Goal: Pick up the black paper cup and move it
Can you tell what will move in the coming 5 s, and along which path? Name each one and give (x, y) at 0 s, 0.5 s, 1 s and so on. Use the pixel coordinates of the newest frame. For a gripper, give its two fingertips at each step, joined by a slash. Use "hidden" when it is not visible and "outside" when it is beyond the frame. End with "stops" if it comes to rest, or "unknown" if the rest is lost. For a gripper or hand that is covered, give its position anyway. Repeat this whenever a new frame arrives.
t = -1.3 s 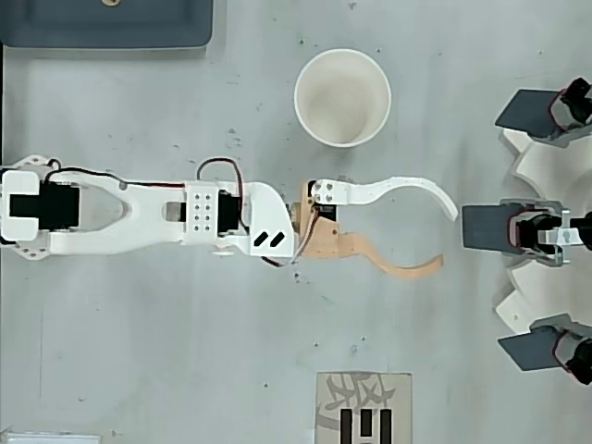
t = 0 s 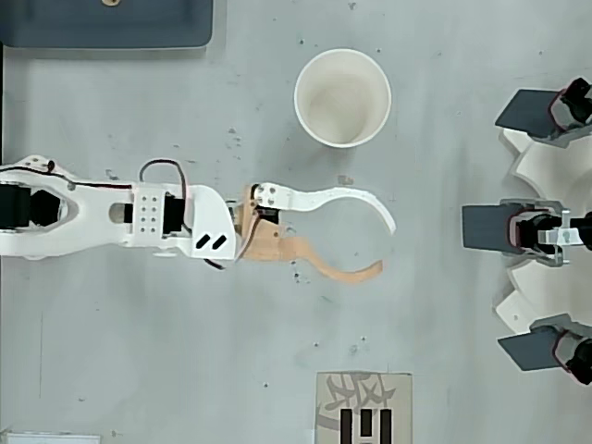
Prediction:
gripper: (359, 232)/(359, 227) (317, 230)/(318, 225) (288, 229)/(288, 219) (273, 227)/(275, 183) (270, 193)/(264, 124) (269, 168)/(258, 106) (301, 158)/(289, 97) (325, 134)/(309, 75) (346, 124)/(330, 66) (351, 113)/(334, 59) (353, 113)/(342, 79)

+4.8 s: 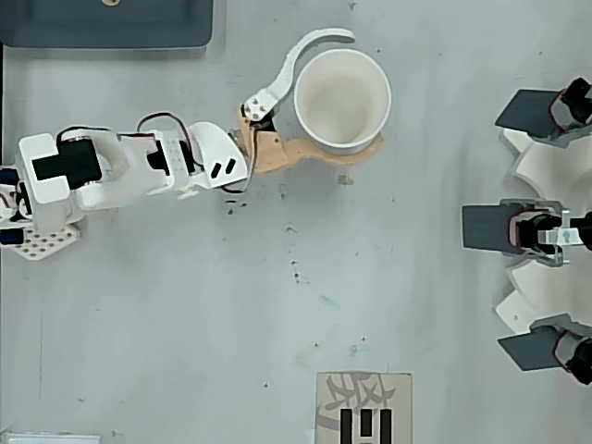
paper cup with white interior: (342, 99) (345, 105) (340, 110) (325, 113) (296, 122) (270, 139) (260, 163) (275, 193) (302, 223) (331, 228) (360, 232)
gripper: (352, 113)/(339, 70) (353, 114)/(346, 92) (352, 113)/(348, 100) (333, 117)/(329, 104) (305, 123)/(301, 109) (281, 139)/(277, 125) (268, 173)/(265, 159) (273, 206)/(272, 192) (305, 225)/(305, 211) (346, 233)/(347, 219) (374, 239)/(375, 225)

